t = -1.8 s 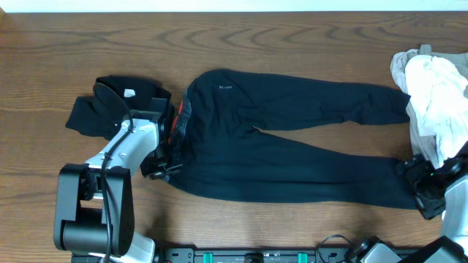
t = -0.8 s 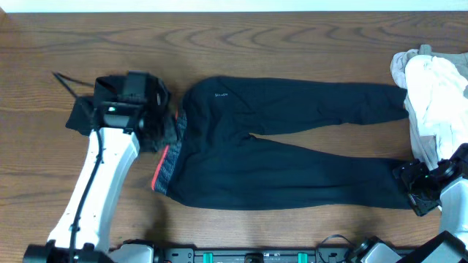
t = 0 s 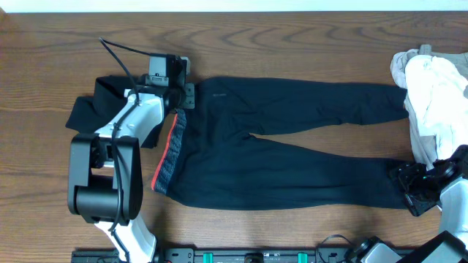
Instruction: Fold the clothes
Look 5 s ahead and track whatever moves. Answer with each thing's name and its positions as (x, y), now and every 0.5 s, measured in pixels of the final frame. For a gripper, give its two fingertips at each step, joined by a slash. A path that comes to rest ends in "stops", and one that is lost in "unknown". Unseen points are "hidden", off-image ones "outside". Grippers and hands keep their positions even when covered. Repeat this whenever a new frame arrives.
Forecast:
robot's left gripper: (187, 94)/(190, 94) (181, 88)/(184, 88) (172, 93)/(186, 95) (201, 99)/(201, 99) (216, 106)/(226, 110) (193, 83)/(208, 86) (201, 89)/(214, 92) (211, 96)/(214, 96) (201, 86)/(205, 87) (204, 93)/(218, 96) (206, 95)/(207, 95)

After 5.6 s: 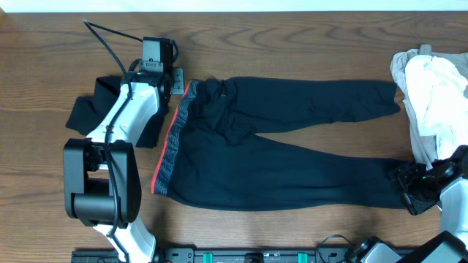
robot's left gripper: (166, 78)/(169, 78) (175, 89)/(190, 89) (182, 91)/(183, 91) (160, 92)/(160, 92) (130, 83)/(157, 77) (110, 129)/(142, 122) (123, 167)/(153, 157) (140, 189)/(167, 178) (152, 201)/(177, 189) (163, 201)/(176, 191) (167, 196)/(168, 195)
robot's right gripper: (388, 175)/(400, 198) (388, 176)/(400, 198) (388, 176)/(400, 198) (388, 176)/(400, 198) (388, 173)/(402, 197) (405, 192)/(417, 219) (411, 200)/(417, 220) (410, 207)/(410, 207) (407, 207)/(407, 207) (406, 207)/(406, 207) (409, 199)/(409, 199)

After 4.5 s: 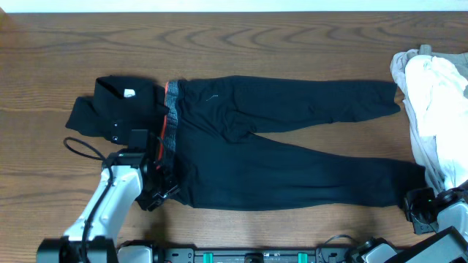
dark leggings with red waistband: (261, 145) (263, 145) (267, 127) (262, 118) (260, 116) (260, 116) (260, 115) (260, 115) (276, 115) (304, 117) (298, 118)
robot's left gripper: (163, 201)/(176, 191) (167, 196)/(168, 195) (147, 139)/(148, 139) (154, 107)/(155, 107) (157, 87)/(167, 85) (138, 93)/(164, 87) (128, 99)/(156, 93) stops
robot's right gripper: (406, 207)/(406, 207) (409, 199)/(409, 199) (438, 157)/(438, 157) (416, 107)/(416, 107) (394, 68)/(398, 77) (387, 100)/(398, 116) (390, 102)/(408, 117) (385, 93)/(392, 100) (405, 94)/(405, 94) (457, 94)/(457, 94) (374, 78)/(374, 78)

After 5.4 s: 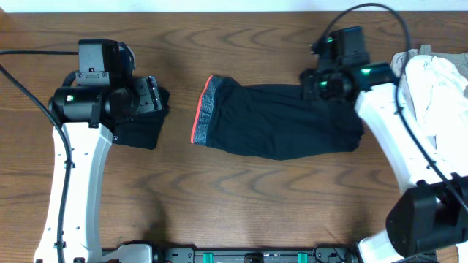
dark leggings with red waistband: (281, 118) (272, 118) (266, 118) (262, 118) (252, 117) (241, 115) (241, 115) (241, 115) (245, 122) (221, 121) (231, 125)
robot's left gripper: (127, 100)/(157, 94) (127, 100)/(157, 94) (127, 100)/(157, 94) (127, 100)/(157, 93) (127, 99)/(157, 93) (128, 100)/(157, 94) (158, 123)/(185, 114) (174, 120)/(202, 111) (198, 123)/(199, 123) (174, 100)/(175, 100) (233, 114)/(234, 115)
robot's right gripper: (300, 88)/(300, 88) (261, 93)/(261, 93) (207, 100)/(223, 97) (272, 100)/(280, 101) (228, 104)/(235, 103) (208, 97)/(220, 95) (276, 88)/(292, 93) (288, 99)/(305, 102) (293, 102)/(309, 105) (310, 103)/(326, 108) (311, 106)/(327, 111)

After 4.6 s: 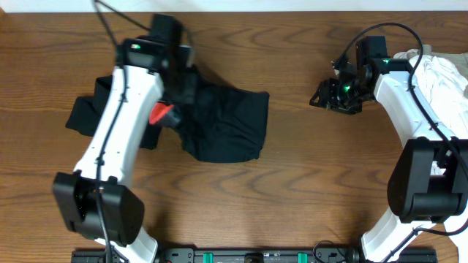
dark leggings with red waistband: (215, 120) (231, 125) (229, 126) (229, 126) (230, 126) (233, 127) (239, 130) (240, 131) (240, 131) (253, 133) (231, 119)
robot's left gripper: (183, 97)/(184, 97) (238, 116)/(241, 118) (216, 113)/(239, 124) (177, 100)/(204, 103) (191, 117)/(209, 118) (236, 121)/(236, 121) (278, 119)/(282, 120) (248, 122)/(269, 126) (201, 116)/(229, 116) (225, 133)/(238, 133) (212, 112)/(213, 112)
robot's right gripper: (311, 103)/(327, 108) (311, 106)/(327, 111) (311, 107)/(327, 112) (311, 108)/(327, 113) (311, 108)/(327, 113) (311, 109)/(327, 114) (311, 109)/(328, 114) (309, 111)/(326, 116) (305, 112)/(321, 115) stops

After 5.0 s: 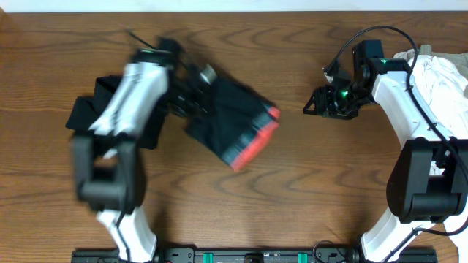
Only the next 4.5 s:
dark leggings with red waistband: (231, 119) (133, 92) (124, 101) stops
robot's left gripper: (212, 112)/(213, 112) (122, 87)/(123, 87) (85, 131)/(96, 118) (112, 107)/(142, 104) (112, 137)/(161, 143) (108, 138)/(157, 141) stops
robot's right gripper: (304, 111)/(321, 115) (304, 111)/(321, 115) (304, 111)/(321, 115) (313, 85)/(331, 83) (338, 135)/(379, 128) (349, 150)/(394, 141) (356, 158)/(402, 155) (337, 171)/(376, 168) (328, 168)/(363, 167) (328, 168)/(362, 167)

